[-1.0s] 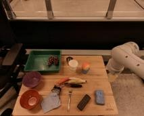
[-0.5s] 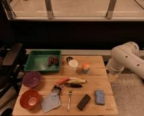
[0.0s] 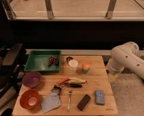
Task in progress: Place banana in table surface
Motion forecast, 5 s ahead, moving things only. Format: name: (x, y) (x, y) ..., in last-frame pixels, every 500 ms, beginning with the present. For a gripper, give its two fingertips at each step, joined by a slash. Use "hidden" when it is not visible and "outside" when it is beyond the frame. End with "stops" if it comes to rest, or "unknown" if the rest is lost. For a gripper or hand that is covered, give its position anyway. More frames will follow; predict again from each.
robot's right gripper: (111, 82)/(107, 69) (111, 82)/(107, 69) (111, 82)/(107, 69) (111, 83)/(108, 69) (116, 87)/(113, 73) (104, 83)/(101, 69) (104, 83)/(101, 70) (93, 84)/(90, 71) (85, 85)/(82, 73) (83, 84)/(80, 73) (81, 85)/(79, 76)

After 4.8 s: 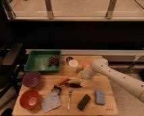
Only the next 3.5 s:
yellow banana: (76, 81) (76, 81) (76, 80) (79, 78) (84, 74) (90, 74) (92, 78) (94, 80)
black-handled can opener: (67, 87) (65, 86) (65, 84) (67, 87) (68, 88) stops
robot's right gripper: (82, 85)/(79, 74) (80, 82)/(79, 78) (80, 81)/(80, 80) (81, 78)/(81, 77) (86, 73)/(86, 72) (92, 74)/(91, 73) (95, 79)/(94, 76) (97, 84)/(95, 74)

